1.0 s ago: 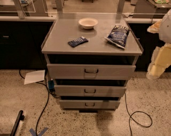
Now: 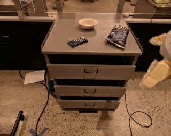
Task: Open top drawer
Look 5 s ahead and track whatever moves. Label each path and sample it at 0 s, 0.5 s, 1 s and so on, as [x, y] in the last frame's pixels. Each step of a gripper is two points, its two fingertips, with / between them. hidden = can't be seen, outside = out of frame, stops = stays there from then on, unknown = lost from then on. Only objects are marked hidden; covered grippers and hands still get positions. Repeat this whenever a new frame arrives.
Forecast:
robot gripper with yellow fingers: [150, 41]/[143, 86] [147, 61]/[132, 94] [143, 65]/[123, 87] [137, 71]/[124, 85] [131, 77]/[124, 84] [126, 80]/[124, 82] [122, 80]/[120, 82] [123, 77]/[121, 79] [122, 71]/[120, 73] [120, 66]/[118, 68] [118, 62]/[116, 63]

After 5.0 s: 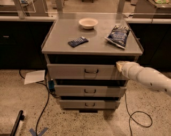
gray drawer with metal handle: [91, 71] [91, 71] [91, 71] [91, 72] [91, 73] [91, 75] [91, 77] [92, 79] [92, 82] [92, 84] [92, 84]
robot gripper with yellow fingers: [118, 62]/[116, 63] [116, 60]/[114, 61] [116, 59]/[114, 61] [116, 61]/[115, 62] [116, 62]/[114, 63] [122, 65]/[120, 67] [122, 68]/[121, 70] [123, 72]/[122, 74] [124, 77]/[122, 79] [128, 76]/[126, 78] [133, 66]/[131, 68]

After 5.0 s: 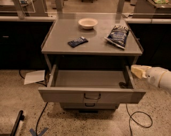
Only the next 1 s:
robot gripper with yellow fingers: [133, 66]/[131, 68] [131, 62]/[130, 65] [131, 62]/[130, 65]

